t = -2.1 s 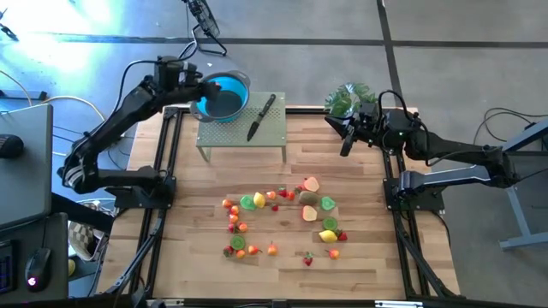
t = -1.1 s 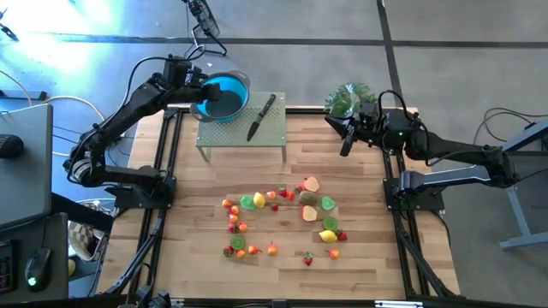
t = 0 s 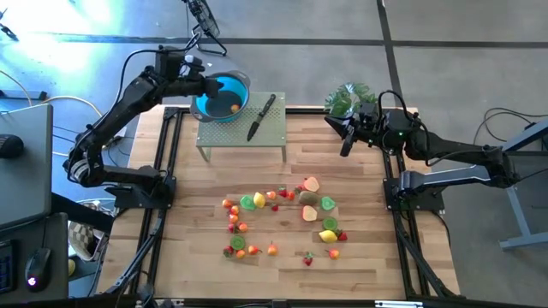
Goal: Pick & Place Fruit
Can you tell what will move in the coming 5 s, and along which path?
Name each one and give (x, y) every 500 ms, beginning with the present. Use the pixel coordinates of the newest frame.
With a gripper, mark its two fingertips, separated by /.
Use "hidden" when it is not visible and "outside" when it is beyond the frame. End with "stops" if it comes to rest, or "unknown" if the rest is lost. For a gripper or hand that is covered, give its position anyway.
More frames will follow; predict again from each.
robot's left gripper: (222, 85)/(224, 86) (238, 106)/(238, 106) (249, 130)/(249, 130) (257, 159)/(257, 159) (243, 164)/(243, 164) (237, 162)/(237, 162) stops
robot's right gripper: (324, 118)/(324, 118) (324, 120)/(324, 120) (321, 129)/(321, 129) (320, 135)/(320, 135) (321, 135)/(321, 135) (320, 152)/(320, 152) (310, 183)/(310, 183) (314, 198)/(314, 198) (314, 210)/(314, 210) (309, 217)/(316, 211) (303, 221)/(319, 211)

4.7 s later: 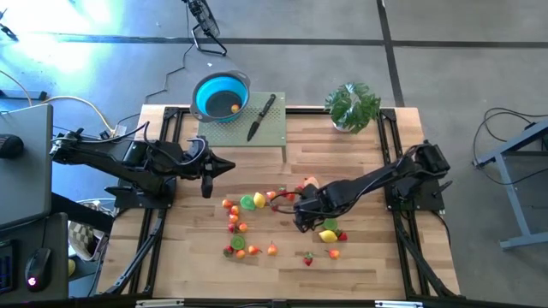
robot's right gripper: (306, 218)/(318, 210) (301, 220)/(316, 210) (300, 220)/(315, 210) (301, 219)/(314, 211) (301, 221)/(314, 213) (301, 224)/(313, 212) (301, 225)/(307, 210) (305, 230)/(306, 213) (308, 229)/(303, 212) stops

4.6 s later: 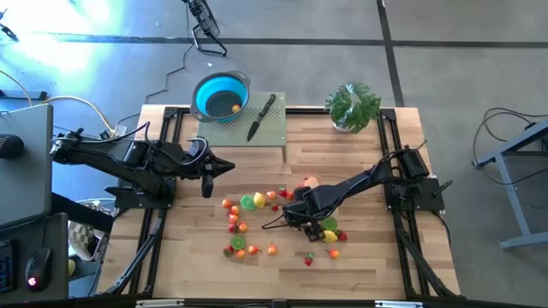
red apple piece: hidden hidden hidden (286, 195) (275, 163) (273, 156) (272, 159) (271, 163) stops
robot's left gripper: (235, 166)/(235, 166) (235, 166)/(235, 166) (235, 165)/(235, 165) (234, 157)/(234, 157) (235, 158)/(235, 158) (240, 157)/(240, 159) (247, 144)/(252, 154) (264, 152)/(266, 156) (275, 160)/(276, 164) stops
robot's right gripper: (307, 228)/(302, 213) (305, 228)/(301, 214) (300, 227)/(296, 213) (284, 203)/(285, 188) (269, 172)/(272, 156) (267, 164)/(270, 148) (266, 168)/(269, 151) (266, 172)/(267, 155) stops

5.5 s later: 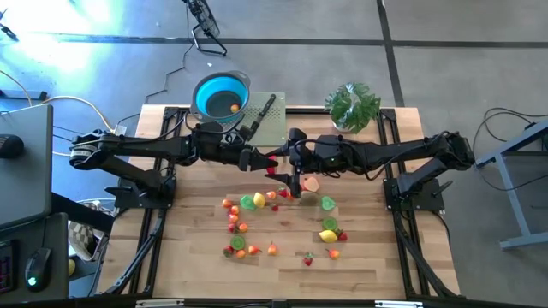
red apple piece: (271, 165) (271, 162) (271, 159) (271, 157) (262, 131) (253, 104) hidden hidden hidden hidden (224, 94)
robot's left gripper: (277, 163)/(278, 165) (278, 163)/(278, 165) (278, 163)/(278, 164) (277, 152)/(277, 153) (270, 127)/(269, 126) (258, 102)/(257, 100) (245, 87)/(246, 84) (221, 80)/(231, 81) (212, 85)/(225, 85) (218, 90)/(231, 91) (218, 90)/(231, 91)
robot's right gripper: (266, 173)/(267, 155) (266, 174)/(267, 155) (273, 172)/(275, 148) (296, 164)/(300, 141) (302, 166)/(306, 143) (303, 166)/(306, 143) (303, 165)/(307, 142) (302, 163)/(307, 140) stops

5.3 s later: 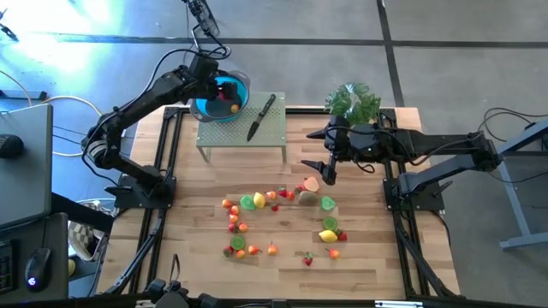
robot's left gripper: (218, 92)/(232, 92) (217, 92)/(234, 92) (222, 93)/(237, 94) (220, 92)/(230, 94) (241, 115)/(249, 127) (248, 141)/(253, 157) (256, 150)/(260, 165) (243, 160)/(245, 176) (228, 153)/(229, 169) stops
robot's right gripper: (302, 160)/(308, 138) (302, 161)/(308, 138) (302, 161)/(308, 138) (301, 159)/(306, 136) (304, 156)/(310, 133) (314, 169)/(318, 147) (316, 174)/(320, 153) (307, 177)/(312, 157) (304, 190)/(309, 170) (308, 195)/(312, 177) (307, 196)/(311, 179)

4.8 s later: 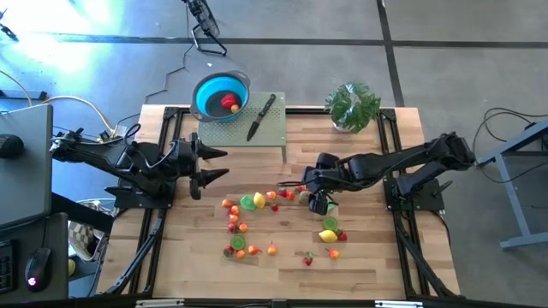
brown kiwi: (308, 198) (308, 198) (308, 198) (308, 198) (308, 198) (308, 198) (308, 198) (308, 198) (307, 201) (302, 194) (292, 171)
robot's right gripper: (307, 196)/(311, 179) (307, 196)/(311, 179) (308, 197)/(311, 180) (313, 202)/(315, 185) (310, 205)/(312, 190) (306, 204)/(308, 189) (305, 209)/(308, 195) (305, 209)/(307, 196) (305, 211)/(307, 199) (295, 204)/(296, 192) (285, 173)/(288, 159)

